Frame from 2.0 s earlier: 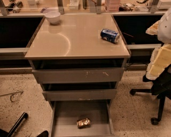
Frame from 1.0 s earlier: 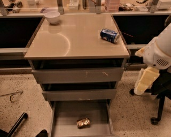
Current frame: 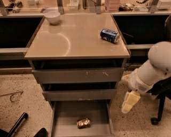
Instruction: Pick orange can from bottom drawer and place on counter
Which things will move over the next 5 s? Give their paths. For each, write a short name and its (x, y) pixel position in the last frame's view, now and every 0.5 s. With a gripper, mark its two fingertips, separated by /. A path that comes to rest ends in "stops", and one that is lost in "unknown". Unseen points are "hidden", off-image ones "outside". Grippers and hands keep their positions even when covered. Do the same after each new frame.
robot gripper: (122, 78)/(124, 112) (112, 88)/(115, 119) (109, 92)/(112, 122) (103, 95)/(105, 122) (97, 97)/(98, 123) (93, 99)/(94, 123) (87, 102)/(88, 125) (85, 105)/(87, 127) (83, 109)/(85, 128) (82, 110)/(85, 130) (82, 112)/(85, 131)

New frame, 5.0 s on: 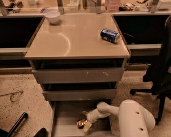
orange can: (84, 123) (84, 123) (83, 124) (83, 124) (81, 120) (79, 117) (79, 115) (75, 109) (72, 104) (70, 100) (64, 95)
robot gripper: (82, 112)/(85, 131) (82, 115)/(84, 132) (81, 119)/(81, 128) (80, 120)/(81, 127) (79, 116)/(79, 124) (76, 113)/(77, 121) (76, 111)/(77, 120) (72, 104)/(73, 114) (69, 99)/(70, 109) (66, 95)/(67, 105) (61, 89)/(62, 101)

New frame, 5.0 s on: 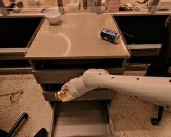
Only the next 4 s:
orange can: (64, 95) (59, 85) (58, 81) (60, 74) (66, 62) (71, 50) (71, 43) (73, 43) (73, 43)
robot gripper: (61, 89)/(62, 101) (55, 78)/(57, 91) (54, 74)/(56, 87) (57, 67)/(58, 81) (63, 54)/(63, 68) (69, 42)/(69, 55) (69, 36)/(68, 48) (71, 36)/(69, 48) (71, 36)/(69, 48)

